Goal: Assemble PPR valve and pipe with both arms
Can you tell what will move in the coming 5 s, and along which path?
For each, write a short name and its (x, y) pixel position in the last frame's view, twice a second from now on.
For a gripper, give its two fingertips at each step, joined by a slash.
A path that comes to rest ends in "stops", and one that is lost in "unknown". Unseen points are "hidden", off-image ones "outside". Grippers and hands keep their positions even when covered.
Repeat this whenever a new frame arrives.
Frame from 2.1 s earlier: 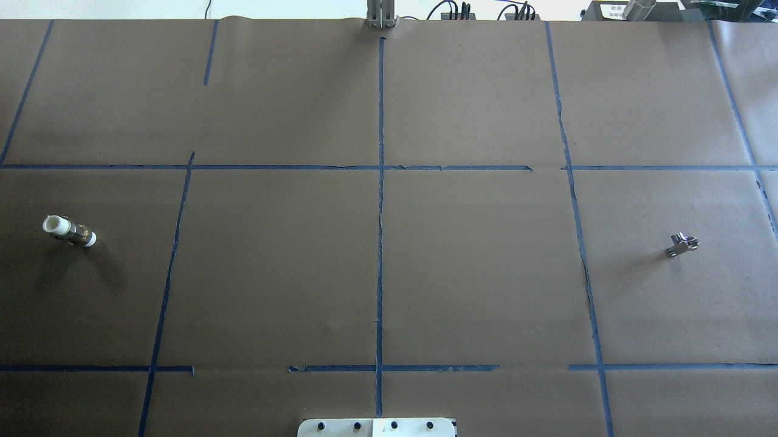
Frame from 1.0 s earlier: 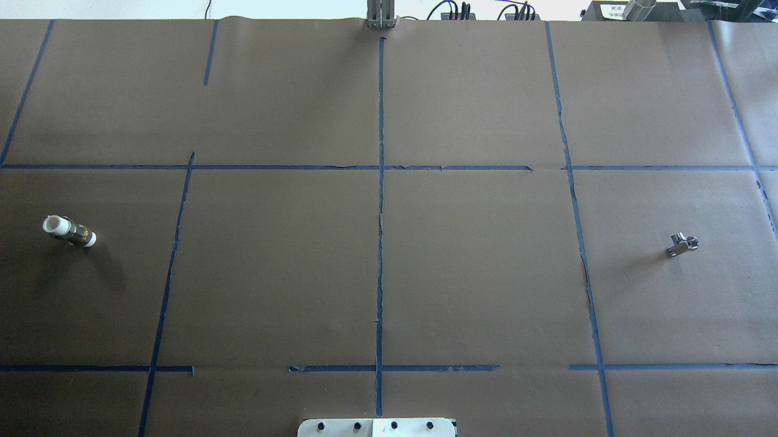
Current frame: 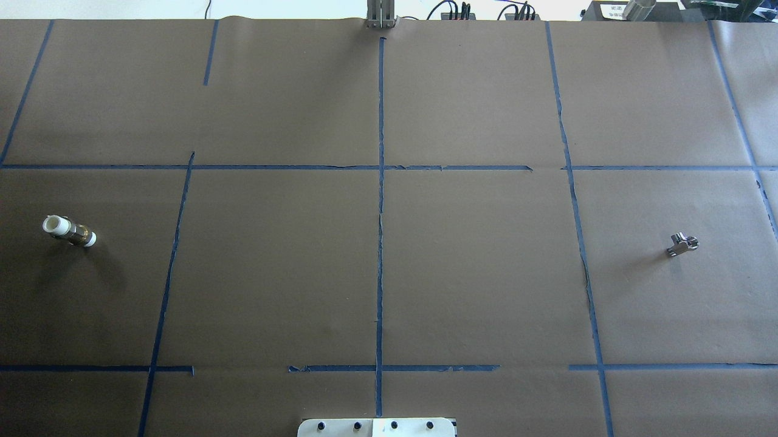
white and brass PPR valve: (69, 231) (69, 231) (69, 231) (70, 230) (71, 229) (72, 228) (131, 212) (262, 206) (342, 208) (363, 214) (371, 220)
robot's left gripper: outside outside/(29, 196) (34, 214)/(78, 218) (41, 223)/(84, 227) (55, 226)/(76, 228) (55, 223)/(76, 225) (99, 203)/(123, 202) (255, 201)/(279, 201) (339, 199)/(362, 200) (365, 215)/(387, 215) (369, 223)/(392, 223)

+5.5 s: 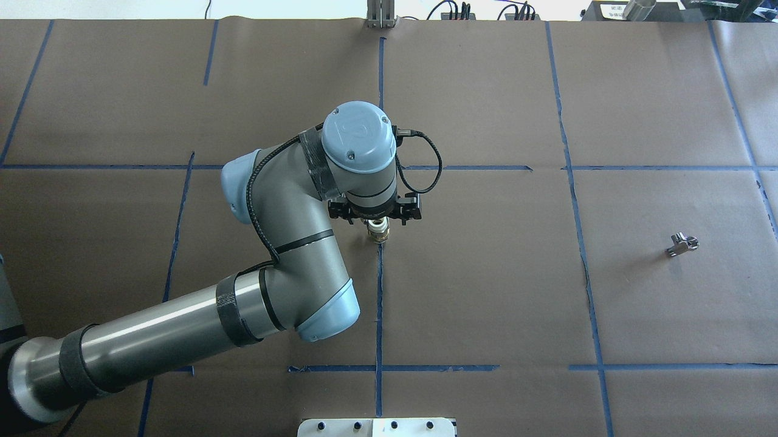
robot's left gripper: (358, 220)/(401, 221) (321, 211)/(370, 211) (186, 193)/(234, 207) outside/(26, 183) outside outside stops
robot's right gripper: outside outside outside outside (754, 170)/outside (683, 203)/(724, 195) (675, 229)/(716, 219) (669, 241)/(710, 231) (668, 250)/(708, 239) (668, 250)/(709, 239) (669, 249)/(698, 240)

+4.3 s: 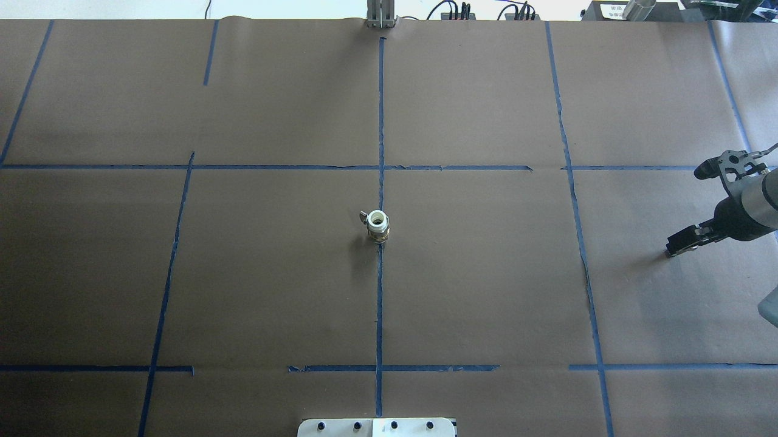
small chrome pipe fitting: (682, 245) (682, 245) (681, 245) (635, 219) (586, 190) (496, 184) (428, 186) (373, 194) (375, 211) (377, 215) (377, 217)
robot's right gripper: (668, 251)/(708, 240) (667, 250)/(707, 238) (674, 247)/(688, 243) (664, 237)/(676, 234) (586, 190)/(600, 189) (484, 181)/(499, 184) (409, 191)/(423, 199) (368, 187)/(380, 196) (370, 205)/(382, 213) (372, 207)/(383, 216) (373, 211)/(384, 219)

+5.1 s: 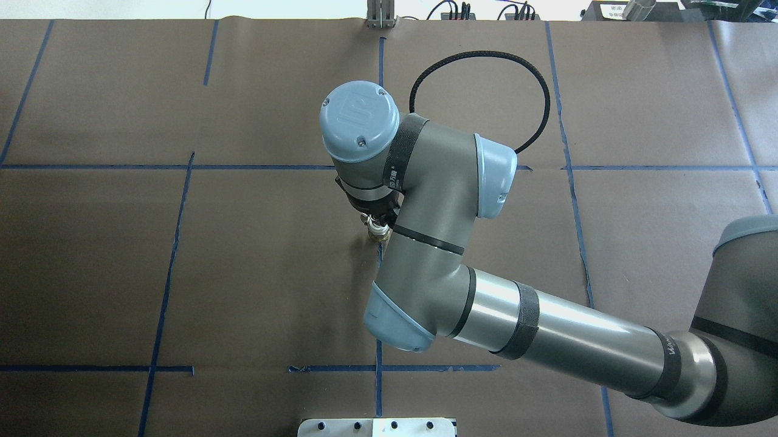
robot's right gripper: (372, 213)/(384, 221) (372, 218)/(384, 226) (375, 216)/(387, 224) (369, 210)/(398, 228) (362, 194)/(405, 218) (410, 152)/(459, 166) (529, 114)/(579, 116) (681, 125)/(727, 115) outside outside outside

